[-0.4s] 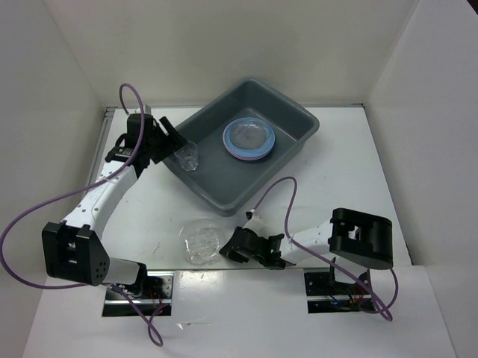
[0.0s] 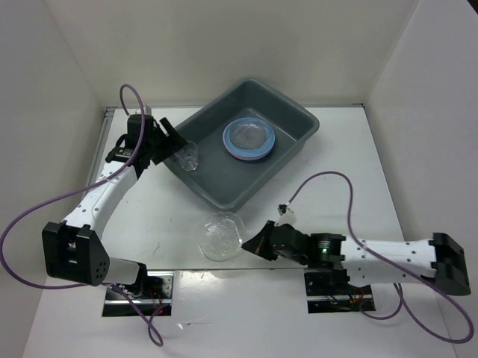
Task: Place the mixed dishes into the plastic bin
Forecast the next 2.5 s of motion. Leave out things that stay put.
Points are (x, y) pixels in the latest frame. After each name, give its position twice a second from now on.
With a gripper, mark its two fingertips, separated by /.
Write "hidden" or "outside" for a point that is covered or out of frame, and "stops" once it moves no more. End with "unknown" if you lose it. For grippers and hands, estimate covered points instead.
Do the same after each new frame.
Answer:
clear plastic plate: (222, 236) (233, 179) (252, 126) (259, 128) (250, 130) (249, 132)
robot's left gripper: (171, 152)/(185, 142) (170, 151)/(185, 141) (170, 151)/(185, 141) (169, 159)/(185, 150) (167, 161)/(183, 151) (155, 161)/(175, 150)
robot's right gripper: (243, 246)/(243, 246) (264, 246)/(264, 246) (273, 140)/(273, 140) (279, 136)/(279, 136) (261, 126)/(273, 128) (274, 109)/(300, 114)

